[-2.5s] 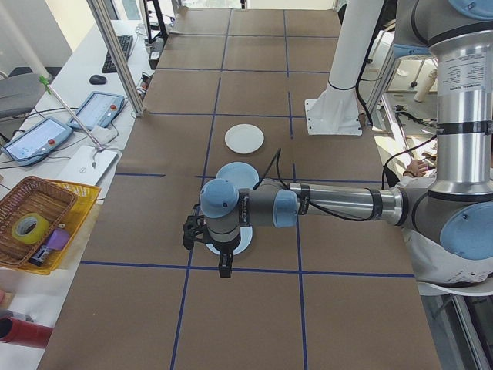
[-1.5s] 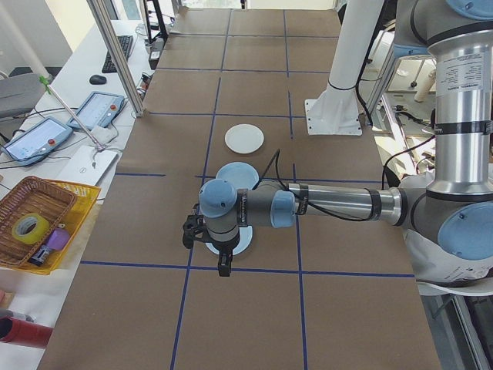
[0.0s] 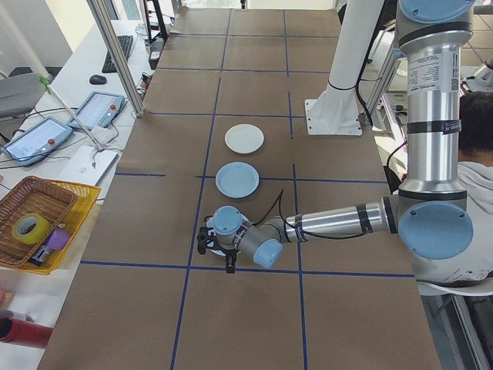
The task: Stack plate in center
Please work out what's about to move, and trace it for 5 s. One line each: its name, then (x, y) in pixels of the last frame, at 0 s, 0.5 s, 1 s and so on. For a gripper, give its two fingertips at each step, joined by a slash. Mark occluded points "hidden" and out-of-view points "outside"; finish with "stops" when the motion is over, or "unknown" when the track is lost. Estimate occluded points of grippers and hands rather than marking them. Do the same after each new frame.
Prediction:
light blue plate: (229, 236) (230, 233) (232, 230) (233, 227) (240, 219) (229, 202) (230, 192) (234, 182) (237, 177) stops
robot gripper: (230, 272)/(230, 255) (230, 270)/(230, 253) (230, 267)/(230, 252) (230, 265)/(230, 250) (233, 257)/(234, 243) (226, 241)/(227, 228) (226, 225)/(228, 213) (229, 210)/(231, 200) (231, 195)/(233, 187) (231, 182)/(233, 174) (231, 168)/(233, 161)

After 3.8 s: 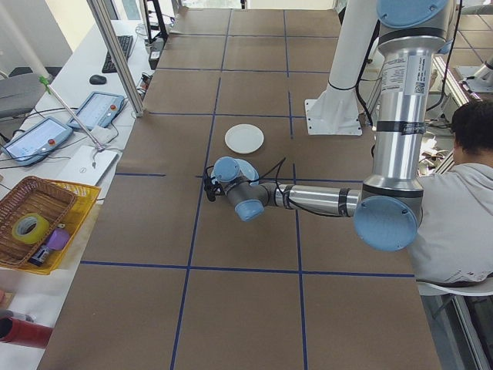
white plate: (244, 139) (244, 139) (244, 139) (244, 139) (244, 139) (244, 139) (244, 139) (243, 138) (234, 135) (235, 145) (238, 158)
robot gripper: (231, 200)/(233, 191) (231, 186)/(233, 178) (231, 173)/(233, 165) (230, 160)/(233, 152) (239, 152)/(240, 145) (243, 152)/(244, 145) (244, 152)/(245, 145) (243, 152)/(245, 145) (236, 151)/(237, 144) (236, 164)/(237, 157) (237, 181)/(239, 172)

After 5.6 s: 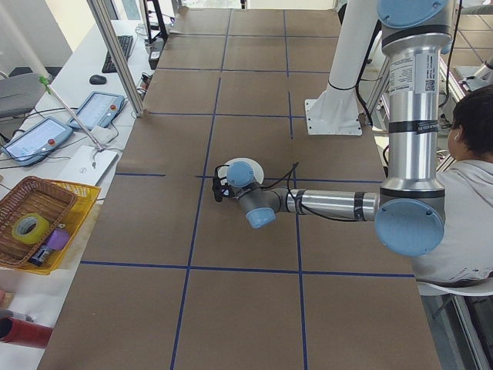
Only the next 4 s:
robot gripper: (240, 200)/(241, 191) (237, 200)/(238, 190) (234, 202)/(235, 191) (231, 219)/(232, 207) (228, 236)/(229, 222) (224, 253)/(225, 238) (218, 268)/(220, 251) (212, 282)/(215, 265) (209, 288)/(213, 271)

